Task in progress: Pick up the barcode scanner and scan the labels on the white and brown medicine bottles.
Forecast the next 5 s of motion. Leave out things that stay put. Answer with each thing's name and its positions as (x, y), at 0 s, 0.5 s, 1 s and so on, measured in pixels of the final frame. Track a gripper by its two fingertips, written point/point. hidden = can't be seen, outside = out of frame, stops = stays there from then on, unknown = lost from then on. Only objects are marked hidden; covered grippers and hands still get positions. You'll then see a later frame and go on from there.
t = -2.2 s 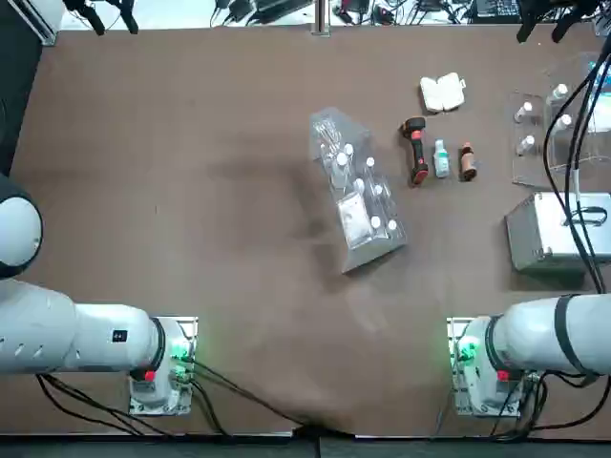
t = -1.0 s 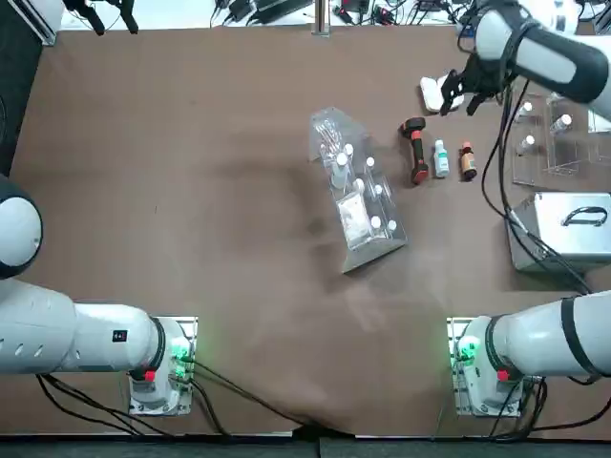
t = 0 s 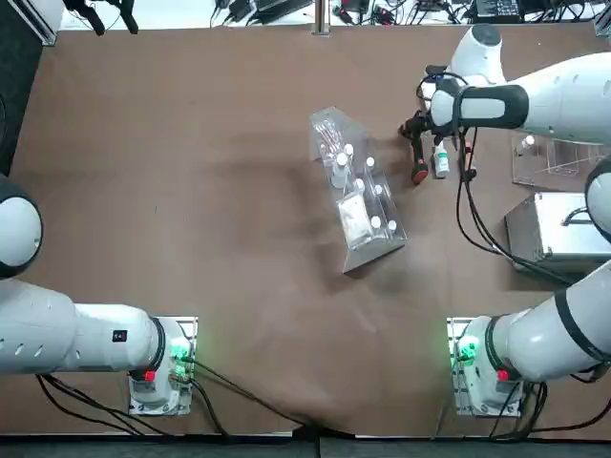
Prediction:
black and red barcode scanner: (416, 149) (416, 149) (416, 149) (416, 149) (418, 148) (423, 133) (436, 134) (450, 146) (459, 155) (460, 160) (461, 164)
right gripper: (409, 139)/(436, 143) (407, 140)/(433, 145) (407, 147)/(432, 150) (407, 152)/(430, 155) (411, 150)/(426, 152) (415, 135)/(431, 136) (428, 136)/(444, 138) (442, 148)/(459, 150) (452, 158)/(470, 160) (453, 163)/(471, 165) (453, 168)/(472, 170)

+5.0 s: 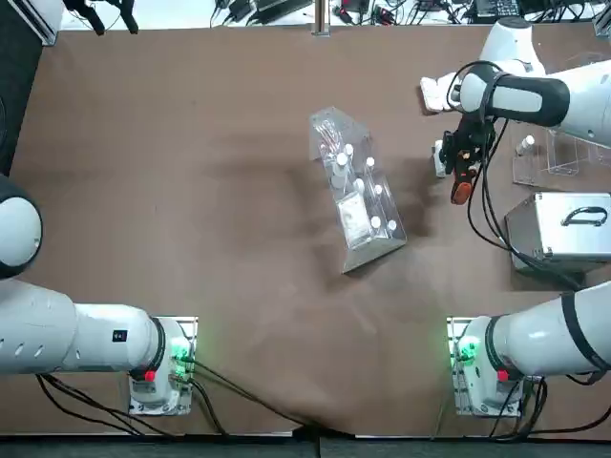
black and red barcode scanner: (461, 164) (468, 162) (476, 160) (488, 157) (496, 158) (496, 160) (492, 159) (470, 143) (449, 128) (439, 135) (429, 142)
right gripper: (453, 168)/(472, 170) (460, 166)/(478, 168) (467, 163)/(485, 166) (479, 161)/(496, 164) (486, 163)/(504, 165) (487, 165)/(504, 167) (482, 163)/(499, 165) (461, 148)/(478, 149) (439, 132)/(456, 133) (430, 138)/(446, 140) (421, 145)/(437, 147)

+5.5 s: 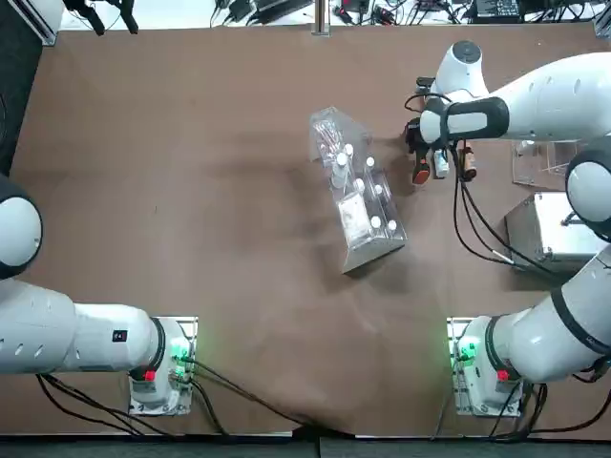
right gripper: (411, 152)/(427, 154) (410, 156)/(425, 158) (410, 160)/(425, 162) (409, 161)/(425, 163) (404, 159)/(429, 163) (404, 145)/(429, 146) (422, 114)/(448, 115) (446, 88)/(473, 88) (474, 60)/(502, 58) (502, 32)/(535, 31) (522, 24)/(556, 24)

